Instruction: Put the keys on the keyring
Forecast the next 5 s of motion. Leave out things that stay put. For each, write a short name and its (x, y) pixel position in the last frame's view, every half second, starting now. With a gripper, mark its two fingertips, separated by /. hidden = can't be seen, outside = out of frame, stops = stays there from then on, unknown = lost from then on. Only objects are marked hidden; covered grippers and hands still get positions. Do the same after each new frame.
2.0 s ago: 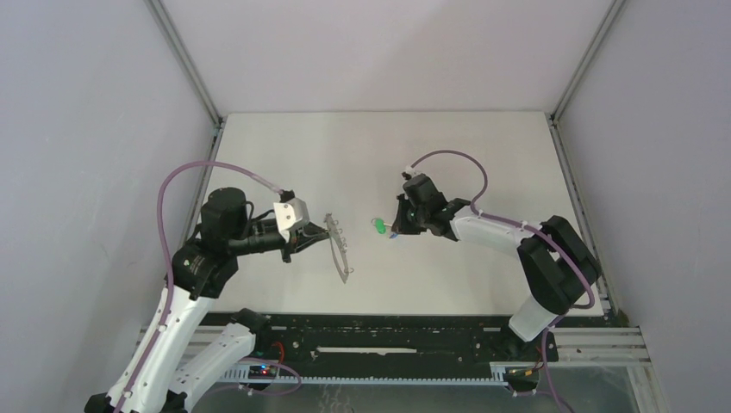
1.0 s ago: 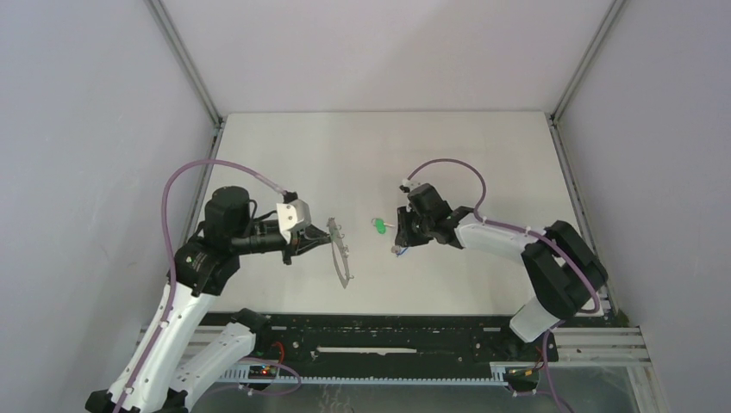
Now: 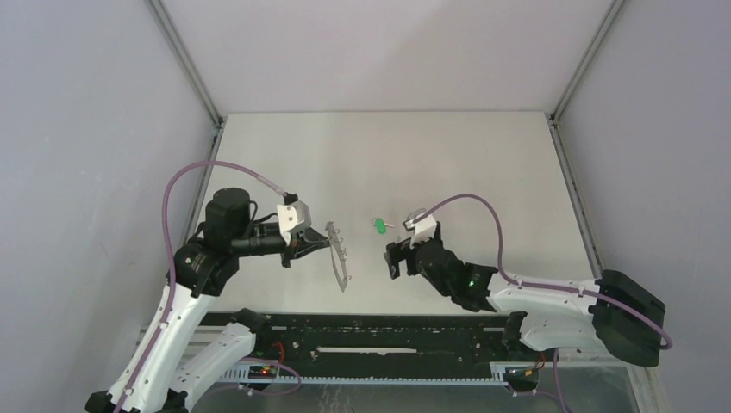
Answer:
blue-headed key: hidden hidden hidden hidden hidden (382, 252) (373, 261) (359, 255) (347, 248) (341, 247) (337, 244)
robot's right gripper: (388, 253)/(416, 239) (392, 260)/(410, 251) (389, 259)/(400, 253) (394, 255)/(401, 251) (397, 253)/(397, 253) (390, 247)/(390, 247) (376, 258)/(376, 258) (353, 251)/(353, 251) (343, 242)/(343, 242) (336, 240)/(336, 240) (330, 235)/(330, 235)

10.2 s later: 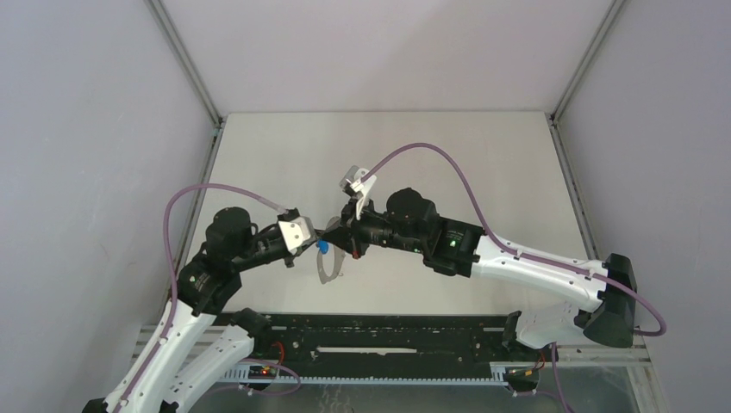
large metal keyring: (331, 250) (332, 250) (333, 249) (333, 249) (335, 248) (339, 246) (344, 251) (349, 265) (352, 269) (352, 269) (343, 269)
blue-headed key: (323, 245) (328, 243) (331, 243) (333, 243) (335, 243) (340, 240) (344, 244) (347, 255) (348, 261) stops
robot's left gripper: (327, 233)/(327, 233) (327, 233)/(327, 233) (326, 233)/(326, 233) (326, 233)/(326, 233) (328, 233)/(328, 233) (330, 230)/(330, 230) (335, 236)/(335, 236) (340, 249)/(340, 249) (342, 254)/(342, 254) (342, 255)/(342, 255) (340, 248)/(341, 259)
robot's right gripper: (322, 235)/(322, 235) (328, 231)/(328, 231) (328, 231)/(328, 231) (332, 229)/(332, 229) (335, 230)/(335, 230) (336, 226)/(336, 226) (344, 224)/(353, 211) (344, 239)/(345, 223) (339, 256)/(338, 243) (335, 254)/(334, 248) (338, 249)/(338, 249)

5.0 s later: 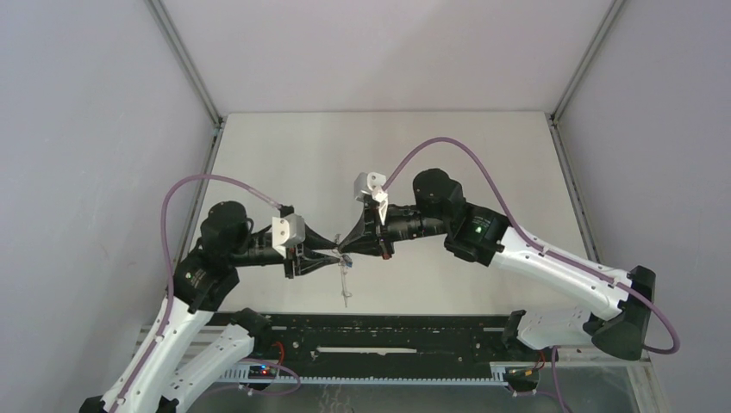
large metal keyring: (343, 269) (337, 272) (336, 270) (343, 265) (348, 261) (348, 261) (349, 260) (343, 265) (342, 268) (346, 260) (347, 253)
blue-headed key: (348, 261) (345, 264) (345, 262) (349, 254) (352, 249) (353, 250) (354, 251) (351, 257) (348, 260) (349, 246) (351, 237)
robot's left gripper: (339, 247)/(340, 259) (335, 253)/(336, 258) (334, 260)/(334, 260) (339, 245)/(339, 245) (341, 238)/(341, 238) (341, 237)/(341, 237) (343, 233)/(345, 245) (340, 247)/(340, 253) (339, 254)/(339, 254) (342, 241)/(342, 241) (344, 236)/(344, 236)
robot's right gripper: (338, 249)/(338, 249) (333, 252)/(333, 252) (333, 258)/(333, 256) (351, 237)/(354, 221) (344, 237)/(344, 224) (340, 238)/(340, 230) (343, 233)/(343, 233) (340, 247)/(340, 247) (335, 250)/(335, 250) (357, 229)/(362, 216) (350, 228)/(350, 219)

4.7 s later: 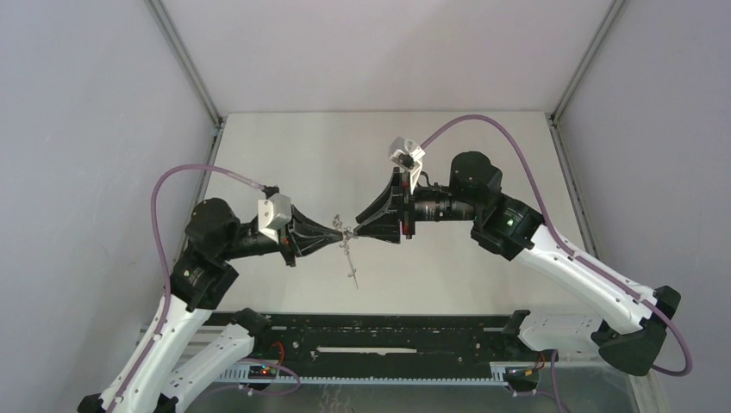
large metal keyring: (346, 251) (347, 254) (348, 258) (348, 260) (348, 261) (348, 263) (348, 270) (349, 273) (349, 273) (348, 271) (345, 268)
blue-headed key: (351, 235) (352, 240) (353, 242) (353, 244) (353, 245) (352, 248) (355, 256) (356, 261) (356, 263) (354, 262) (352, 257)
robot's left gripper: (343, 235)/(343, 235) (345, 235)/(345, 235) (346, 237)/(346, 237) (346, 239)/(346, 239) (346, 239)/(346, 239) (346, 239)/(346, 240) (343, 237)/(344, 247) (341, 251)/(341, 260) (341, 252)/(341, 263) (342, 256)/(342, 260) (342, 258)/(342, 258)
robot's right gripper: (355, 229)/(357, 218) (347, 229)/(347, 223) (343, 231)/(343, 225) (345, 228)/(345, 220) (346, 233)/(346, 224) (344, 233)/(344, 233) (349, 243)/(349, 243) (346, 250)/(346, 250) (343, 253)/(343, 253) (339, 251)/(339, 251) (338, 253)/(339, 248)

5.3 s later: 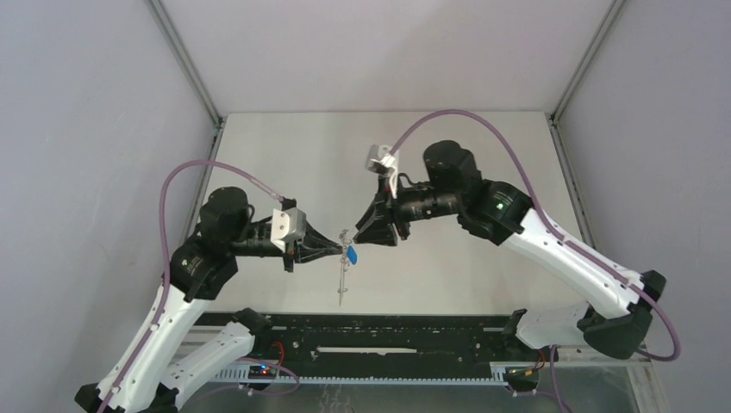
large metal keyring: (344, 266) (348, 255) (347, 253) (346, 252) (345, 250) (345, 249) (345, 251) stops
blue-headed key: (352, 254) (348, 244) (348, 246) (349, 246) (347, 243) (345, 240) (351, 236) (354, 241) stops
robot's left gripper: (342, 250)/(342, 250) (342, 235)/(342, 235) stops
robot's right gripper: (353, 240)/(355, 228) (349, 243)/(351, 225) (346, 244)/(346, 230) (343, 237)/(343, 237) (347, 243)/(350, 226) (341, 244)/(343, 235) (349, 234)/(349, 233) (353, 239)/(353, 238) (353, 247)/(354, 240) (361, 225)/(364, 202) (341, 233)/(342, 213)

